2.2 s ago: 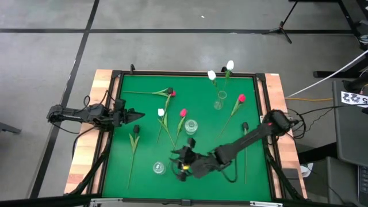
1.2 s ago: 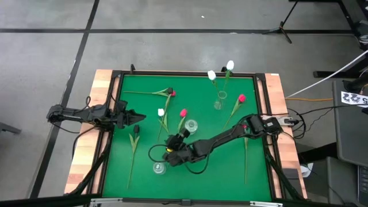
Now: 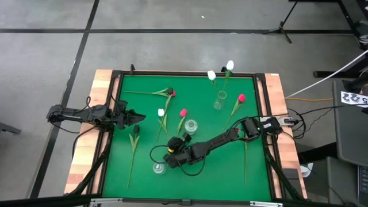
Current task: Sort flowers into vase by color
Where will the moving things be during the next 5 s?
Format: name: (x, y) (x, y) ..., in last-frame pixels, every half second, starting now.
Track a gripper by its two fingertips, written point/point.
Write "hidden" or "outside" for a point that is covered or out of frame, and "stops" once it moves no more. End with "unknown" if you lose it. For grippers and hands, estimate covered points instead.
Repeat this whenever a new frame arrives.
white tulip: (166, 126) (161, 129) (160, 120) (160, 109) (183, 93) (197, 90) (217, 73) (243, 128) (229, 54) (263, 58) (262, 73)
black tulip: (164, 112) (162, 113) (166, 116) (171, 119) (177, 124) stops
robot's right gripper: (169, 145)/(172, 142) (170, 144)/(171, 144) (170, 138)/(171, 138) (171, 130)/(171, 130) (192, 115)/(192, 115) (206, 110)/(206, 110) (233, 100)/(233, 100) (242, 105)/(242, 105) (242, 64)/(242, 64) (256, 74)/(256, 74) (249, 90)/(249, 90)

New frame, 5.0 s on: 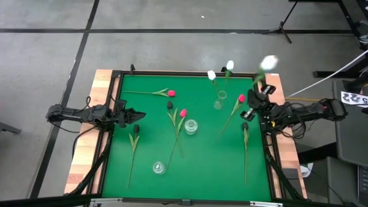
white tulip: (262, 73) (236, 70) (210, 68) (222, 72) (216, 73) (208, 75) stops
robot's left gripper: (146, 114)/(144, 116) (147, 115)/(147, 118) (148, 116)/(148, 118) (148, 116)/(148, 118) (149, 117)/(149, 119) (149, 117)/(150, 120) (149, 117)/(150, 120) (149, 117)/(150, 119) (151, 108)/(151, 112) (175, 91)/(176, 96) (196, 85)/(196, 91)
robot's right gripper: (249, 90)/(249, 90) (228, 74)/(228, 74) (215, 81)/(215, 81) (226, 85)/(226, 85) (220, 83)/(220, 83) (213, 83)/(213, 83) (210, 86)/(210, 86) stops

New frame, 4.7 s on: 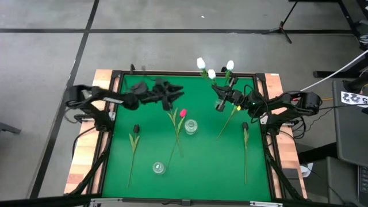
robot's left gripper: (185, 89)/(185, 94) (198, 81)/(199, 87) (206, 84)/(205, 90) (206, 81)/(206, 87) (210, 81)/(210, 87) (210, 84)/(210, 84) (210, 84)/(210, 84) (209, 82)/(209, 82) (209, 80)/(209, 80) (210, 86)/(210, 86) (211, 86)/(211, 86)
robot's right gripper: (212, 86)/(212, 86) (211, 87)/(211, 87) (211, 88)/(211, 88) (211, 88)/(211, 88) (211, 88)/(211, 88) (211, 88)/(211, 88) (211, 88)/(212, 86) (210, 90)/(212, 86) (216, 90)/(217, 85) (225, 89)/(227, 84) (224, 90)/(226, 85)

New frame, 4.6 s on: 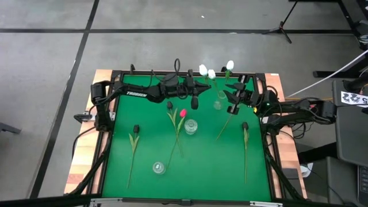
white tulip: (208, 81) (212, 82) (215, 82) (217, 83) (217, 83) (217, 85) (215, 89) (213, 91) (212, 93) stops
robot's left gripper: (210, 87)/(210, 87) (213, 87)/(213, 87) (216, 89)/(216, 89) (217, 89)/(217, 89) (216, 90)/(216, 90) (216, 91)/(216, 91) (217, 90)/(217, 95) (216, 88)/(216, 97) (207, 85)/(208, 94) (176, 84)/(178, 92) (157, 82)/(160, 88)
robot's right gripper: (224, 90)/(226, 85) (224, 90)/(226, 84) (226, 89)/(227, 84) (225, 89)/(227, 84) (217, 86)/(219, 82) (215, 88)/(217, 83) (219, 87)/(221, 82) stops

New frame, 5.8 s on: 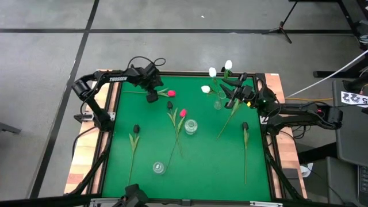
red tulip: (155, 93) (156, 78) (157, 62) (161, 54) (174, 75) (187, 97) (190, 100) (194, 105) (194, 106) (193, 104) (192, 101)
robot's left gripper: (155, 89)/(157, 94) (155, 94)/(155, 96) (158, 80)/(159, 81) (164, 61)/(164, 61) (189, 91)/(189, 92) (188, 101)/(188, 102) (192, 105)/(192, 105) (195, 109)/(195, 109) (195, 110)/(195, 112) (195, 111)/(194, 117) (188, 103)/(189, 111)
robot's right gripper: (220, 83)/(222, 79) (221, 81)/(223, 77) (222, 80)/(225, 76) (223, 79)/(225, 75) (223, 80)/(225, 76) (222, 82)/(224, 78) (222, 83)/(223, 78) (221, 85)/(222, 81) (220, 88)/(222, 83) (219, 89)/(220, 84) (219, 92)/(220, 88)

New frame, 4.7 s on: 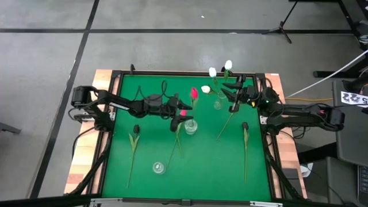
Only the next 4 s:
robot's left gripper: (193, 109)/(193, 117) (187, 101)/(187, 109) (179, 99)/(179, 108) (160, 93)/(161, 102) (158, 96)/(158, 105) (158, 98)/(157, 107) stops
robot's right gripper: (221, 88)/(222, 83) (221, 94)/(222, 90) (237, 104)/(241, 103) (227, 119)/(231, 119) (229, 118)/(233, 118) (228, 115)/(232, 116) (227, 117)/(235, 117) (226, 119)/(234, 120) (229, 119)/(231, 119)

